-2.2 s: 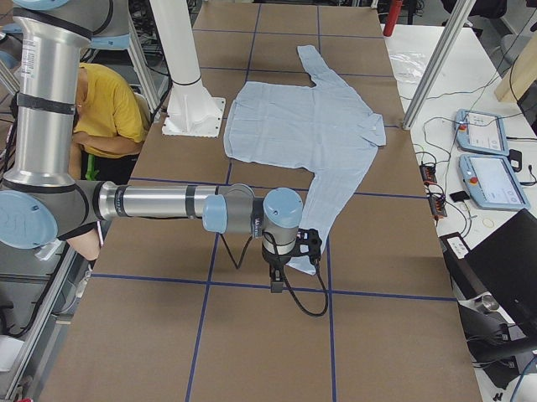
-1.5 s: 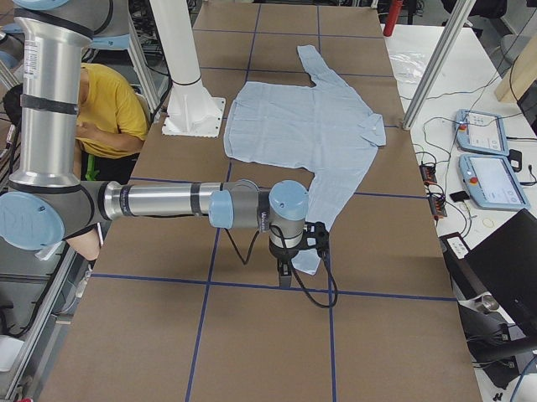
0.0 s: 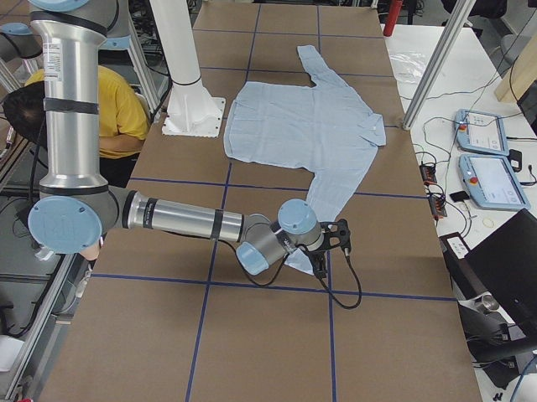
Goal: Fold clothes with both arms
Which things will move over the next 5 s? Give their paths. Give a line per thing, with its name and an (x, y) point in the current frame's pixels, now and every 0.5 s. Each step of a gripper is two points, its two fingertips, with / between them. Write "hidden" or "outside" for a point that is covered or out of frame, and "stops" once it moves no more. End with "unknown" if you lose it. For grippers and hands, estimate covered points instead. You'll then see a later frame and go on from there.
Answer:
light blue long-sleeved shirt: (309, 136) (309, 136) (309, 136) (309, 136) (309, 136) (308, 134) (308, 132) (308, 131) (307, 128) stops
robot's right gripper: (321, 244)/(324, 271) (315, 251)/(317, 275) (310, 253)/(312, 273) (308, 257)/(310, 273) (309, 259)/(310, 271) (314, 259)/(314, 259) (334, 217)/(334, 217) (346, 154)/(346, 154) (343, 108)/(343, 108) (331, 98)/(331, 99) (325, 92)/(325, 95)

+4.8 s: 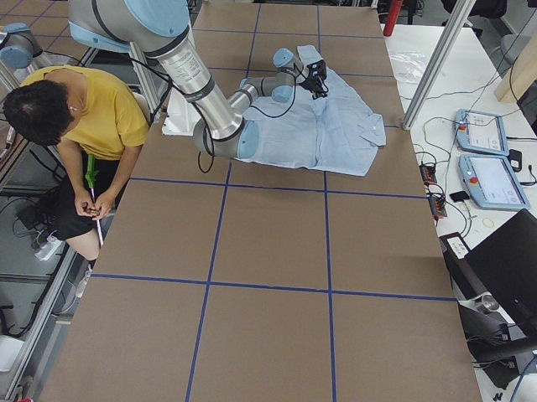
robot's left gripper: outside outside outside outside/(313, 5) (314, 21)/(311, 26) (307, 41)/(306, 44) (303, 46)/(302, 49) (299, 46)/(299, 50) stops
robot's right gripper: (326, 96)/(326, 96) (325, 84)/(325, 95) (338, 86)/(336, 101) (354, 114)/(355, 130) (358, 154)/(363, 175) (348, 175)/(355, 199) (347, 178)/(354, 202) (346, 180)/(353, 204) stops

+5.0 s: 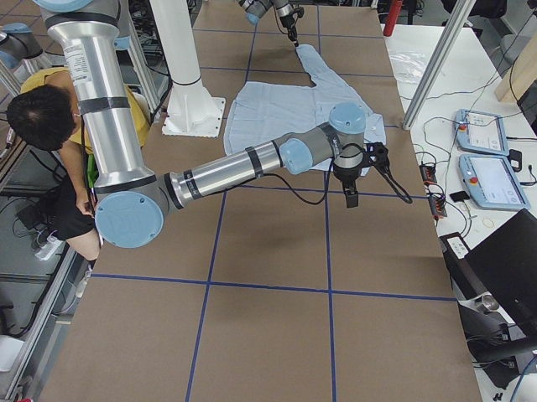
robot's left gripper: (298, 47)/(298, 47) (308, 37)/(308, 37) (328, 43)/(328, 43) (330, 64)/(330, 64) (323, 89)/(323, 89) (311, 113)/(311, 113) (304, 127)/(304, 127) (299, 126)/(296, 130) (307, 109)/(302, 116) (300, 76)/(293, 82) (280, 66)/(275, 72)
robot's right gripper: (344, 182)/(350, 206) (344, 182)/(350, 205) (344, 182)/(350, 206) (343, 182)/(349, 206) (343, 185)/(349, 208) (342, 185)/(348, 209) (342, 186)/(348, 209) (342, 185)/(348, 209) (332, 170)/(334, 191) (297, 144)/(294, 162) (263, 142)/(258, 160)

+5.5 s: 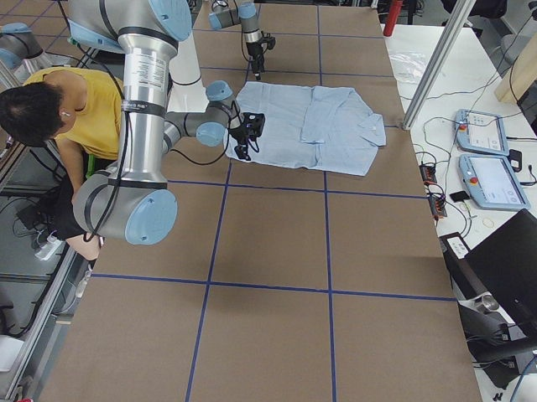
robot's left gripper: (260, 76)/(256, 83) (255, 81)/(253, 86) (252, 82)/(251, 86) stops
robot's right gripper: (254, 143)/(249, 160) (253, 143)/(248, 161) (253, 144)/(248, 161) (252, 144)/(248, 161) (252, 144)/(247, 161) (252, 144)/(247, 162) (251, 144)/(246, 162) (248, 146)/(244, 163) (241, 147)/(237, 162) (237, 150)/(233, 162) (237, 150)/(233, 161)

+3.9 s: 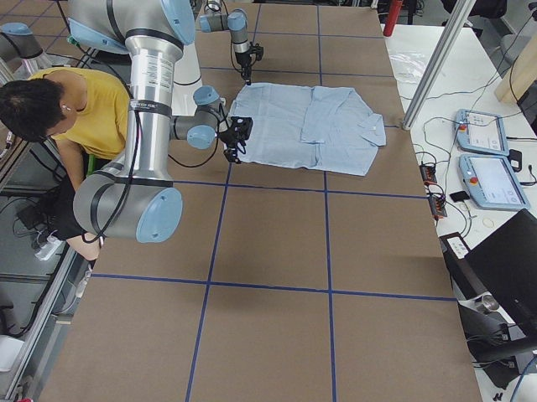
light blue long-sleeved shirt: (304, 127) (304, 127) (304, 127) (304, 127) (304, 127) (304, 127) (299, 125) (288, 120) (278, 115) (281, 119) (290, 123)
robot's left gripper: (250, 86)/(250, 86) (251, 86)/(251, 86) (253, 85)/(253, 85) (253, 85)/(253, 85) (254, 85)/(253, 85) (253, 85)/(253, 85) (252, 84)/(252, 84) (244, 72)/(244, 72) (230, 38)/(230, 38) (242, 48)/(242, 48) (281, 48)/(281, 48)
robot's right gripper: (242, 146)/(237, 162) (238, 149)/(233, 162) (237, 150)/(233, 161) (235, 153)/(232, 162) (233, 155)/(231, 162) (232, 155)/(230, 160) (231, 157)/(231, 157) (222, 135)/(222, 135) (213, 112)/(213, 112) (235, 110)/(235, 110) (271, 103)/(271, 103)

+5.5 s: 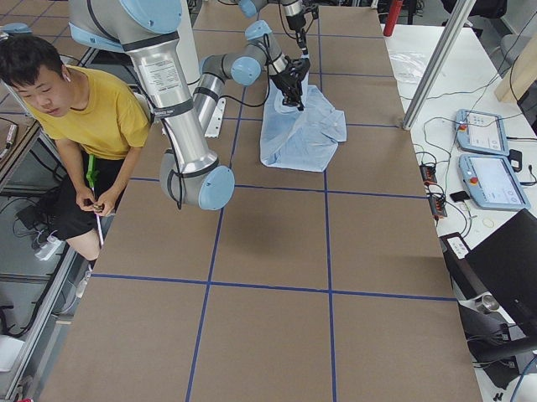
light blue long-sleeved shirt: (300, 126) (302, 126) (302, 127) (302, 127) (302, 127) (302, 127) (302, 127) (304, 120) (306, 112) (319, 103) (331, 96)
robot's left gripper: (306, 55)/(306, 55) (325, 76)/(325, 76) (328, 82)/(328, 82) (327, 83)/(327, 83) (313, 78)/(312, 85) (283, 81)/(280, 89) (277, 86)/(274, 91) (277, 87)/(277, 87) (302, 69)/(302, 69) (338, 64)/(338, 64) (365, 66)/(365, 66)
robot's right gripper: (302, 111)/(302, 111) (326, 141)/(326, 141) (329, 159)/(329, 159) (328, 158)/(327, 161) (326, 143)/(321, 158) (324, 141)/(319, 157) (324, 141)/(319, 157) (324, 141)/(319, 157) (323, 141)/(318, 158) (321, 140)/(316, 156) (320, 138)/(315, 154)

